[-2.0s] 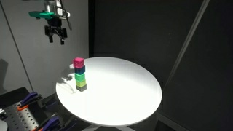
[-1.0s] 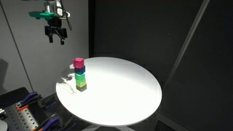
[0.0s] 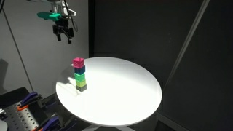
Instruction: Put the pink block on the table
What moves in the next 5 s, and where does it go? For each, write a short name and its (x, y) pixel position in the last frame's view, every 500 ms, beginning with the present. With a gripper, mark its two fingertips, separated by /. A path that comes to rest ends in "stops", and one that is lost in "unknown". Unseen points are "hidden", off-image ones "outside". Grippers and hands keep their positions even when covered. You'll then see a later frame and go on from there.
gripper: (70, 44)/(60, 42) (74, 44)/(65, 42) (78, 47)/(70, 44) (81, 51)/(73, 47) (81, 54)/(74, 50) (83, 56)/(75, 52) (83, 58)/(75, 54) (83, 59)/(74, 55) (83, 60)/(74, 57) (82, 62)/(73, 58) (82, 63)/(74, 60)

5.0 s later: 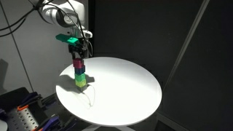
pink block: (79, 63) (79, 63) (79, 62) (81, 59) (85, 58) (88, 60) (90, 63) (93, 67) (94, 71) (95, 74) (94, 75)
gripper: (82, 63)/(74, 60) (81, 63)/(75, 60) (81, 62)/(76, 60) (83, 59)/(78, 56) (87, 57)/(82, 55) (89, 59)/(85, 56) (91, 62)/(87, 59) (94, 67)/(90, 63) (97, 73)/(92, 69) (97, 74)/(92, 70) (96, 74)/(92, 70)

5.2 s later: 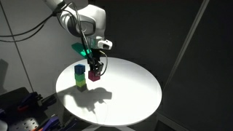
pink block: (94, 76) (95, 79) (97, 81) (99, 83) (101, 86) (102, 89) (102, 92) (101, 95) stops
gripper: (96, 75)/(92, 72) (97, 80)/(93, 76) (98, 81)/(94, 77) (100, 83)/(96, 79) (102, 86)/(98, 82) (104, 90)/(100, 85) (104, 92)/(100, 88) (104, 94)/(100, 89) (106, 95)/(99, 88) (106, 96)/(99, 89) (107, 94)/(100, 87)

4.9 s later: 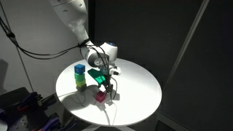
gripper: (107, 95)/(100, 88) (106, 90)/(99, 83) (105, 85)/(97, 79) (100, 81)/(92, 75) (96, 77)/(88, 72) (94, 73)/(87, 68) (90, 68)/(82, 63) (86, 63)/(77, 59) (85, 59)/(74, 55) (82, 57)/(71, 53) (79, 55)/(69, 51)

